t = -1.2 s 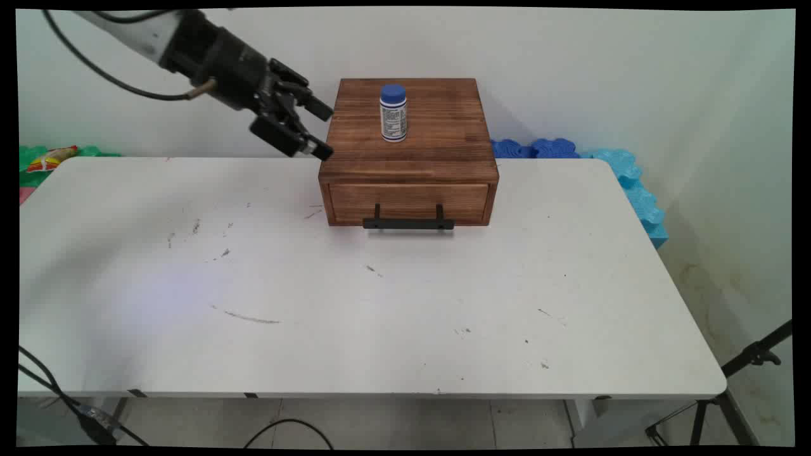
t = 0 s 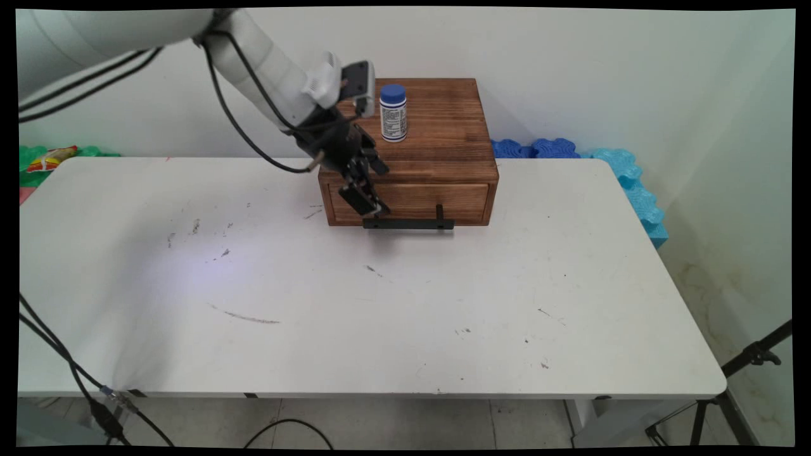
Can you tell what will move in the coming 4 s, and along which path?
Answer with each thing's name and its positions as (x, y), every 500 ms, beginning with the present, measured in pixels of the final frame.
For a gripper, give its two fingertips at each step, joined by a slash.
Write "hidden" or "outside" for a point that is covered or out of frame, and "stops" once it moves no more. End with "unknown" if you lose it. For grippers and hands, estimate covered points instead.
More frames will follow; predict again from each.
wooden drawer with black handle: (408, 205) (408, 205) (408, 205) (408, 205) (409, 209) (409, 215) (410, 227) (411, 238) (412, 251)
blue snack packet: hidden hidden hidden hidden hidden hidden hidden (403, 219) (402, 237)
green and orange snack packet: hidden hidden hidden hidden hidden hidden hidden (441, 210) (442, 227)
black robot gripper: (384, 212)/(385, 171) (398, 234)/(398, 192) (406, 248)/(405, 208) (410, 259)/(408, 218) (414, 271)/(410, 229) (414, 288)/(411, 244) (411, 315)/(407, 268) (408, 345)/(404, 294) (405, 377)/(402, 322)

